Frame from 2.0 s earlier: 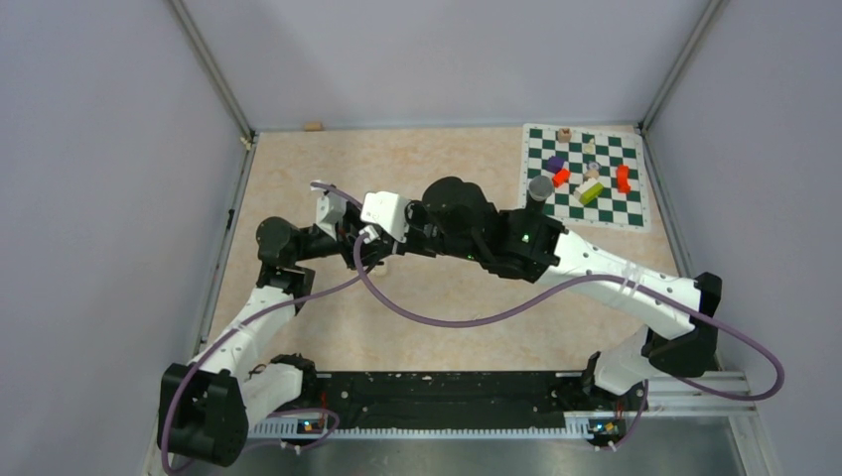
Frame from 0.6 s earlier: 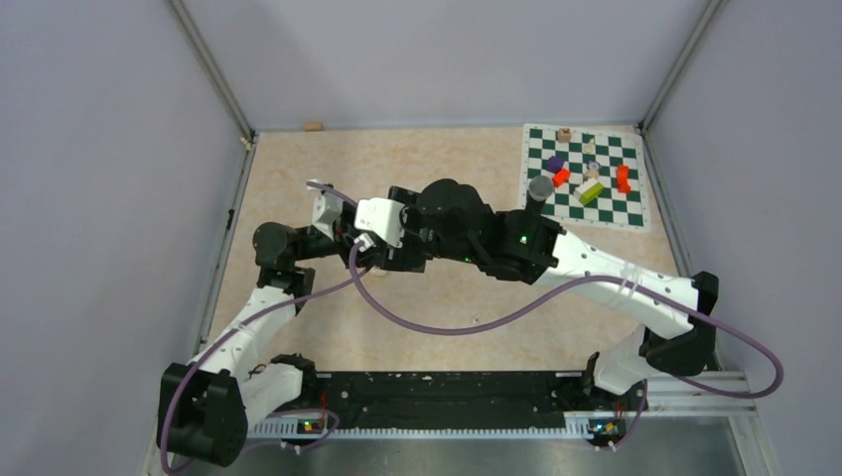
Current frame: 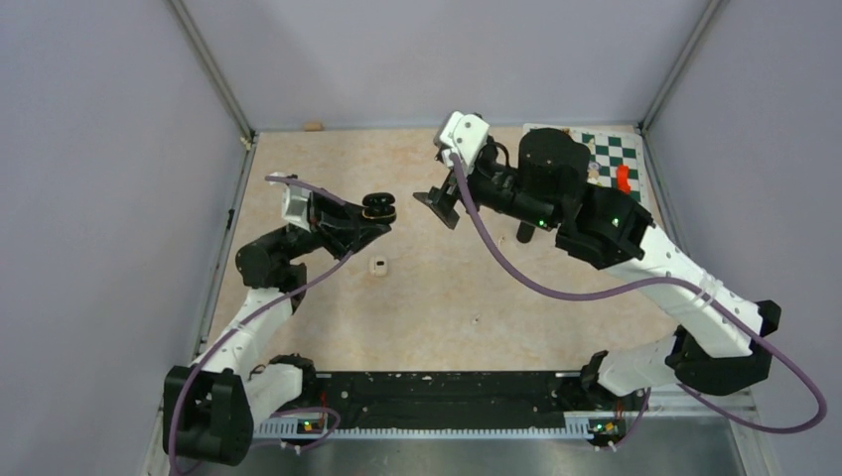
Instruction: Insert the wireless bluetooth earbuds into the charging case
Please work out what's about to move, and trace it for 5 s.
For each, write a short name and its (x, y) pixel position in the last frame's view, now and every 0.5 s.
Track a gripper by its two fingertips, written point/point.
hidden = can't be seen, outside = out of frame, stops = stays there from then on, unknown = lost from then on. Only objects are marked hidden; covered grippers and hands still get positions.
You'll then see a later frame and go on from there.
black charging case: (379, 206) (375, 206) (375, 206) (375, 206) (376, 208) (378, 212) (379, 213) (380, 214) (381, 215) (390, 233) (399, 229)
robot's left gripper: (388, 214)/(390, 224) (385, 214)/(386, 223) (385, 214)/(387, 223) (386, 214)/(388, 224) (387, 216)/(388, 225) (389, 219)/(391, 229) (390, 221)/(391, 230) (390, 221)/(392, 231) (391, 221)/(392, 232) (402, 238)/(402, 249) (406, 236)/(406, 245)
robot's right gripper: (414, 194)/(437, 150) (388, 215)/(406, 174) (384, 222)/(401, 180) (379, 216)/(397, 176) (376, 213)/(395, 173) (373, 209)/(392, 169) (370, 209)/(389, 169) (373, 204)/(394, 165) (376, 201)/(397, 160) (402, 207)/(425, 168) (412, 222)/(430, 178)

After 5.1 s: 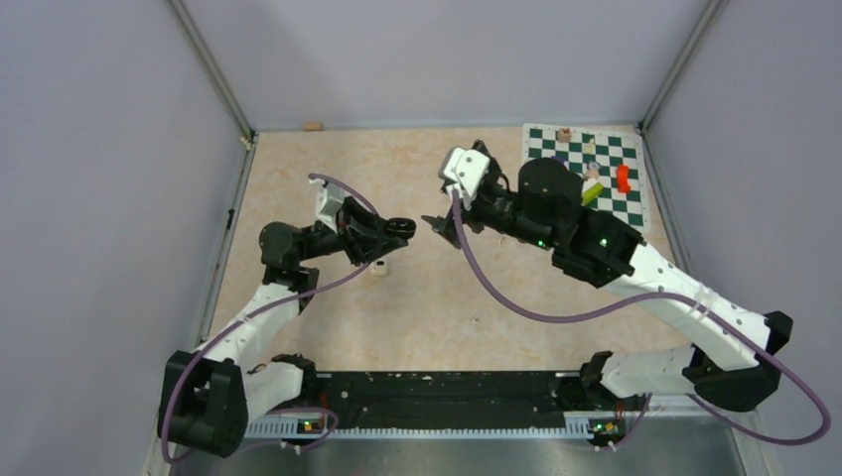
black charging case: (401, 227) (429, 218) (442, 222) (455, 214) stops
robot's left gripper: (407, 230)/(407, 239) (431, 223)/(435, 227) (442, 231)/(447, 230) (447, 223)/(463, 217) (404, 206)/(427, 208) (362, 253)/(389, 265) (369, 262)/(395, 273) (396, 261)/(416, 274) (389, 235)/(410, 256) (371, 258)/(396, 276) (372, 263)/(396, 279)
robot's right gripper: (423, 214)/(447, 167) (508, 230)/(539, 198) (534, 206)/(579, 184) (534, 206)/(580, 185) (538, 204)/(584, 184) (542, 202)/(588, 184) stops

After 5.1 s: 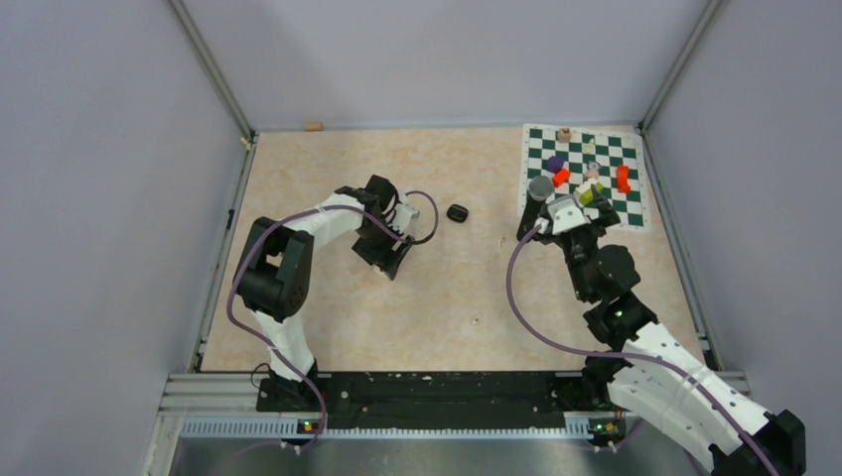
beige charging case: (382, 266) hidden hidden (408, 208) (410, 219) (413, 222) (414, 217) (416, 213) (431, 220) (428, 228) (427, 232)
robot's left gripper: (373, 264)/(394, 278) (380, 255)/(396, 266) (396, 185)/(410, 204) (405, 208)/(415, 229) (409, 211)/(419, 232) (411, 217)/(420, 238) (410, 217)/(424, 245) (399, 202)/(412, 234) (413, 211)/(417, 231) (427, 234)/(426, 250) (428, 238)/(426, 250)
robot's right gripper: (547, 202)/(592, 184) (528, 200)/(572, 176) (475, 169)/(510, 139) (433, 209)/(445, 196) (422, 218)/(431, 210) (415, 228)/(421, 222) (415, 229)/(418, 227) (423, 221)/(426, 216) (439, 225)/(440, 218) (437, 233)/(438, 226) (435, 236)/(436, 229)

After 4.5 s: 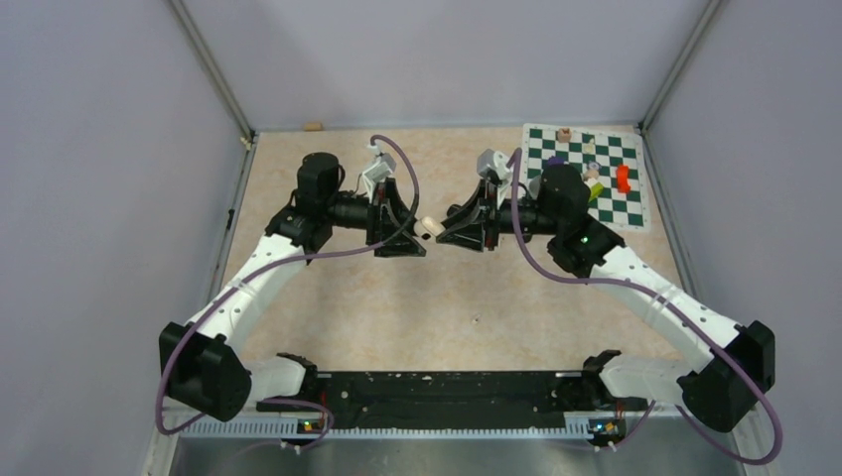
beige charging case: (428, 229) (427, 232) (427, 236) (426, 239) (427, 240) (430, 239) (429, 238) (411, 237) (390, 235) stops
robot's left gripper: (428, 234)/(426, 250) (428, 238)/(426, 251) (429, 242)/(426, 255) (429, 244)/(427, 255) (429, 246)/(428, 252) (429, 243)/(429, 250) (429, 246)/(428, 253) (398, 218)/(399, 226) (386, 243)/(388, 251) stops
robot's right gripper: (437, 234)/(438, 227) (435, 236)/(436, 229) (434, 241)/(435, 235) (435, 245)/(436, 239) (436, 248)/(436, 238) (438, 240)/(441, 224) (445, 219)/(454, 199) (463, 201)/(479, 175) (473, 233)/(490, 216) (483, 246)/(497, 231) (489, 247)/(504, 235)

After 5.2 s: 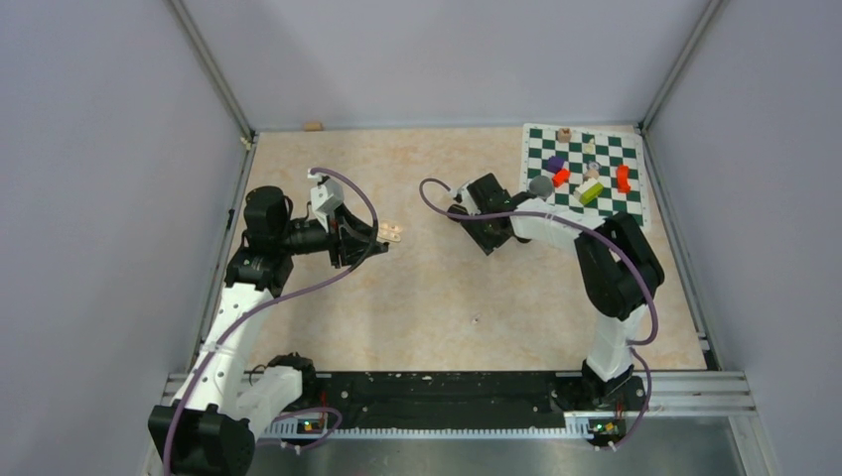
beige earbud: hidden (496, 254) hidden hidden hidden hidden hidden hidden (479, 270) hidden hidden
robot's right gripper: (488, 248)/(502, 236) (480, 253)/(492, 243) (480, 248)/(490, 239) (487, 261)/(497, 251) (483, 272)/(494, 261) (467, 287)/(475, 275) (472, 282)/(481, 268) (481, 277)/(490, 263) (484, 266)/(494, 252) (478, 270)/(484, 260) (479, 280)/(485, 271)

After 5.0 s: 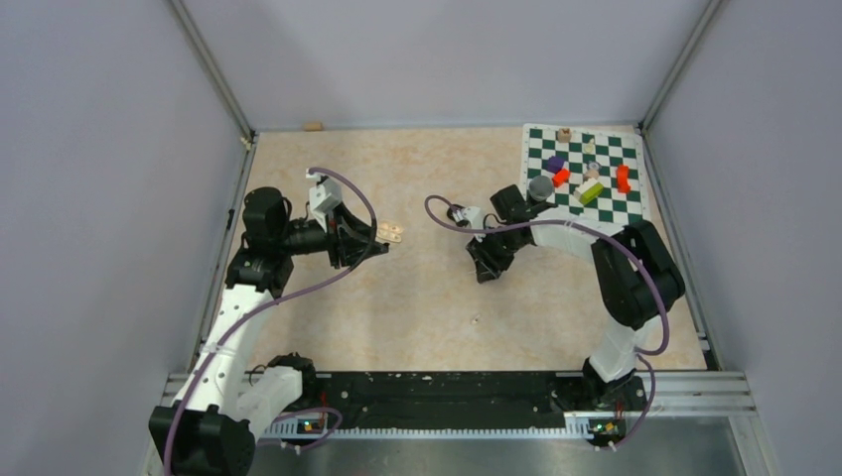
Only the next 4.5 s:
beige charging case: (389, 234) (389, 234) (389, 233) (402, 236) (419, 244) (418, 249) (416, 247) (414, 244) stops
beige earbud: hidden hidden hidden (478, 259) (491, 257) (497, 255) hidden hidden (483, 233) (499, 252)
robot's left gripper: (386, 238)/(388, 247) (386, 238)/(388, 247) (386, 238)/(388, 247) (395, 239)/(398, 246) (417, 243)/(419, 250) (413, 253)/(415, 261) (411, 251)/(413, 260) (409, 248)/(411, 257) stops
robot's right gripper: (479, 280)/(485, 271) (476, 277)/(480, 271) (477, 273)/(479, 270) (484, 254)/(485, 252) (506, 219)/(508, 216) (503, 240)/(506, 236) (500, 250)/(502, 246) (496, 259)/(499, 253) (482, 205)/(491, 198) (484, 233)/(492, 228)

